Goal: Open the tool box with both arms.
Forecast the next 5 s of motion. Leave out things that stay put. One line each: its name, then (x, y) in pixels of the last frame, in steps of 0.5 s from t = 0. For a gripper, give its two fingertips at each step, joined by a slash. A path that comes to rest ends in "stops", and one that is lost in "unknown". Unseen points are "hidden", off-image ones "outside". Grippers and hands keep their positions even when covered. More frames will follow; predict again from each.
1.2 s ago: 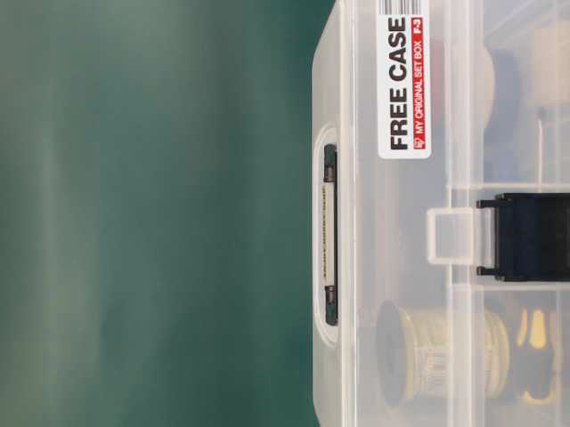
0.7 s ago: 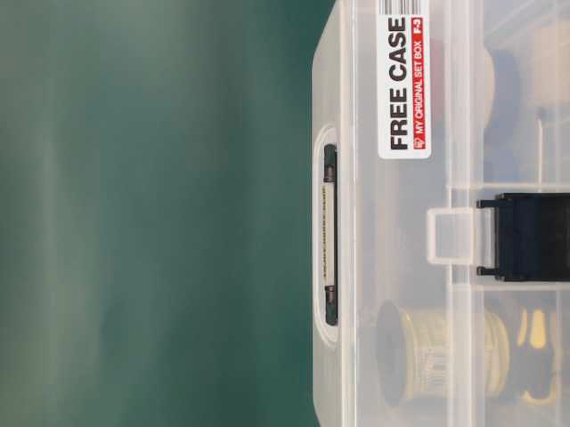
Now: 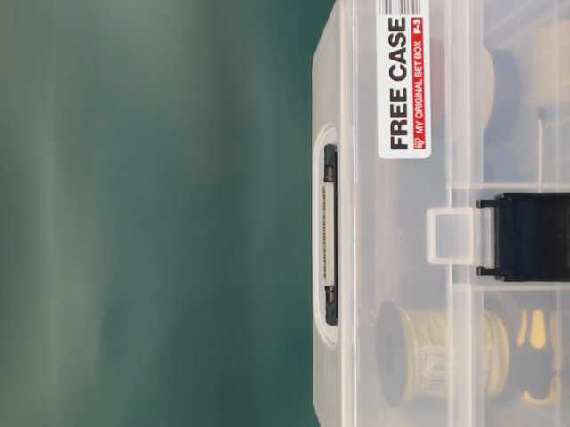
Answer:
translucent plastic toolbox lid: (390, 226) (391, 226) (378, 225) (329, 223) (305, 222) (283, 225) (280, 228) (283, 230) (285, 233) (309, 231) (309, 231)
right gripper: outside (336, 3)/(331, 1) outside outside outside (262, 22)/(254, 25) (266, 31)/(258, 34) (271, 42)/(262, 45) (275, 52)/(267, 56) (262, 33)/(255, 37) outside

